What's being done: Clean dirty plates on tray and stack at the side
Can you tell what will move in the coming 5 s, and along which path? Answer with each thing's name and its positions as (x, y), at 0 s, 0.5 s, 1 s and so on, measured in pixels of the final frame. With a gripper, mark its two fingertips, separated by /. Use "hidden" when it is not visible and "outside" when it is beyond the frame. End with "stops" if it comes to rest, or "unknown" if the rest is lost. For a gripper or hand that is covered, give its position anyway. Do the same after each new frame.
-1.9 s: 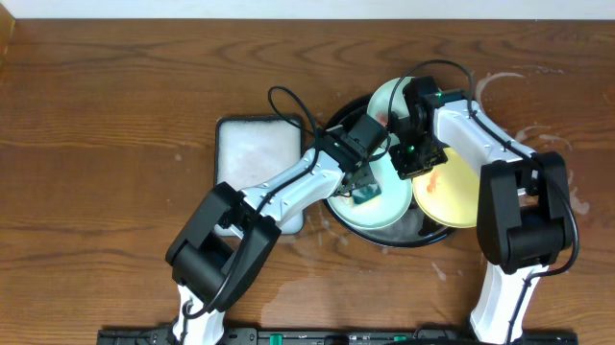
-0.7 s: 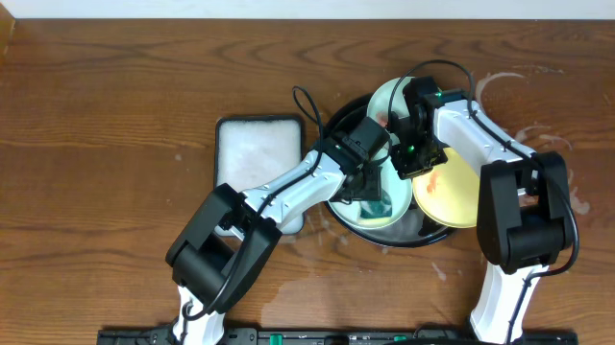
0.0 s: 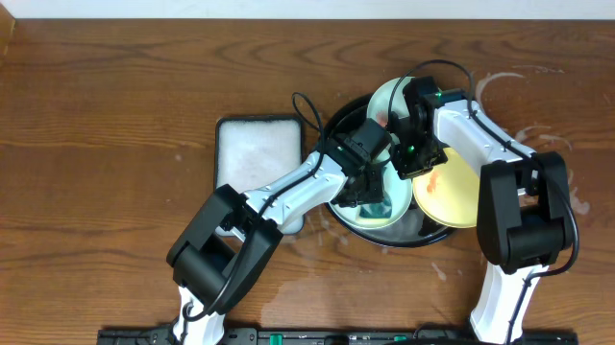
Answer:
green and yellow sponge: (375, 205) (372, 204) (369, 195) (367, 183) (365, 170) (361, 185) (340, 184) (321, 143) (332, 161) (343, 180) (342, 178)
mint plate with faint smear: (370, 188) (369, 187) (368, 186) (367, 185) (365, 184) (365, 184) (363, 184) (358, 181) (360, 183) stops
yellow plate: (458, 187) (458, 188) (456, 189) (455, 192) (453, 194) (453, 195) (452, 195) (447, 198) (448, 196) stops
robot's left gripper: (360, 198)/(376, 195) (361, 196)/(373, 194) (330, 182)/(341, 181) (319, 168)/(329, 168) (346, 155)/(356, 153) (347, 175)/(357, 174) (321, 173)/(330, 171) (307, 161)/(314, 160) (333, 155)/(341, 154) (343, 176)/(350, 175) (329, 173)/(336, 172)

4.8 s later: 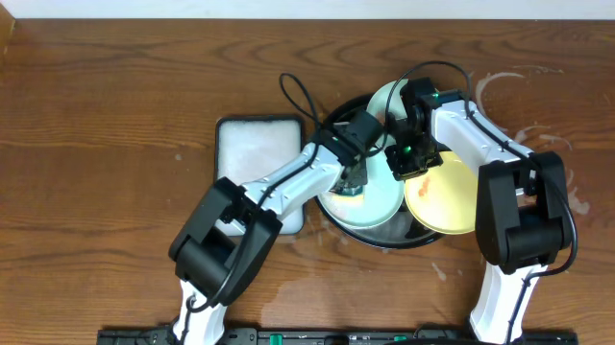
green and yellow sponge: (349, 190) (335, 165) (321, 141) (307, 117) (328, 151) (346, 179) (358, 181) (359, 182) (339, 176) (338, 182) (338, 188)
robot's left gripper: (336, 176)/(343, 176) (319, 166)/(326, 166) (316, 160)/(322, 159) (308, 141)/(315, 140) (331, 165)/(338, 163) (324, 171)/(331, 169) (335, 162)/(342, 161) (346, 171)/(353, 170) (320, 167)/(327, 166) (325, 175)/(331, 174) (327, 179)/(333, 177)

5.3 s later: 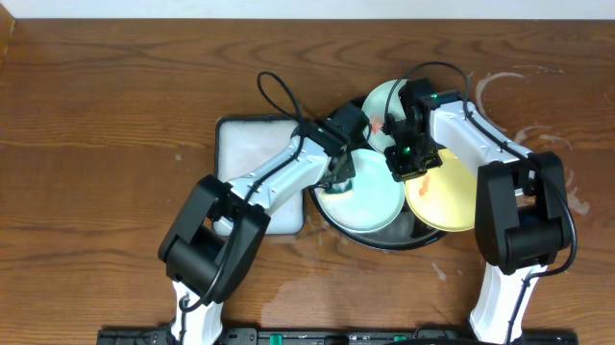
green and yellow sponge: (337, 187) (351, 200) (348, 202) (314, 159) (255, 151) (213, 176) (218, 190) (227, 189) (233, 190) (243, 189) (246, 189)
mint plate with faint smear: (360, 191) (361, 191) (361, 191) (358, 187) (355, 183) (356, 172) (363, 156) (368, 148) stops
robot's left gripper: (325, 174)/(332, 172) (343, 182)/(349, 181) (344, 194)/(350, 193) (308, 175)/(314, 175) (231, 140)/(237, 136) (197, 176)/(203, 171) (197, 182)/(202, 177) (212, 178)/(218, 174) (217, 181)/(222, 178) (231, 180)/(236, 177) (232, 180)/(238, 177)
robot's right gripper: (399, 178)/(399, 178) (399, 178)/(399, 178) (399, 178)/(399, 178) (395, 177)/(395, 177) (394, 177)/(394, 177) (392, 154)/(392, 154) (406, 133)/(406, 133) (403, 129)/(403, 129) (412, 125)/(412, 125) (412, 125)/(412, 125) (407, 126)/(407, 126)

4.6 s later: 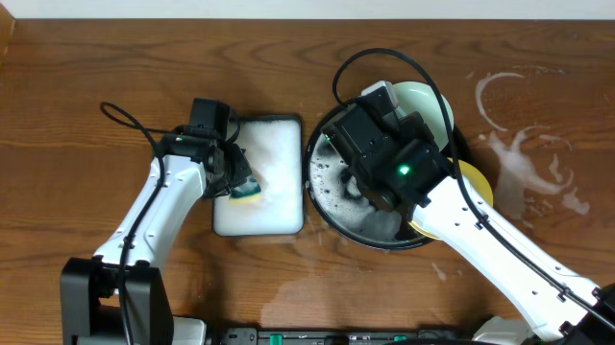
mint plate with faint smear: (369, 146) (371, 144) (373, 142) (372, 144) (372, 143) (376, 132) (381, 124) (392, 129) (450, 136) (521, 144) (529, 149)
robot's right gripper: (412, 125)/(412, 125) (409, 127)/(409, 127) (415, 127)/(415, 127) (402, 141)/(402, 141) (424, 124)/(424, 124) (414, 143)/(414, 143) (427, 124)/(427, 124) (424, 132)/(424, 132) (523, 133)/(523, 133) (570, 174)/(570, 174) (559, 178)/(561, 181)

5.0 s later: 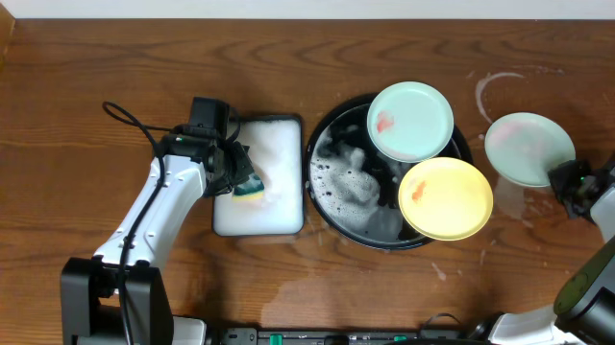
mint plate with red stain: (410, 122) (410, 122) (410, 122) (410, 122) (410, 122) (408, 122) (407, 122) (405, 123) (405, 123) (393, 126) (366, 141)
robot's right gripper: (559, 178)/(561, 181) (532, 145)/(550, 167) (443, 110)/(487, 118) (415, 142)/(459, 148) (435, 95)/(472, 97) (438, 115)/(457, 116) (441, 117)/(449, 117) (443, 125)/(459, 127) (435, 134)/(449, 138) (435, 139)/(435, 139) (397, 153)/(397, 153)

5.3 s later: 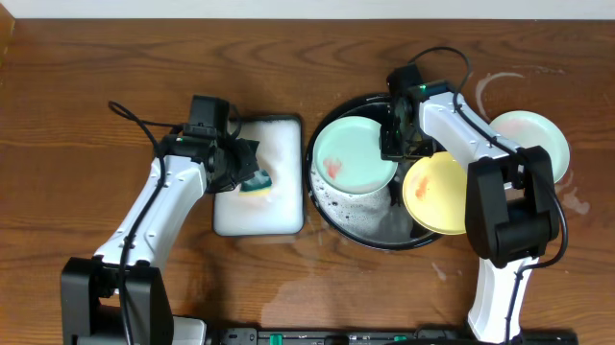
green and yellow sponge: (256, 181) (258, 175) (263, 176) (264, 183) (260, 193) (253, 195) (249, 194) (247, 194) (247, 194) (246, 193) (246, 184)
robot's left gripper: (244, 172)/(250, 169) (250, 166)/(256, 163) (260, 168)/(265, 166) (249, 180)/(254, 178) (241, 182)/(263, 174) (231, 176)/(257, 171) (236, 184)/(264, 183) (231, 180)/(261, 180) (230, 180)/(264, 180) (244, 181)/(254, 181) (244, 167)/(252, 166)

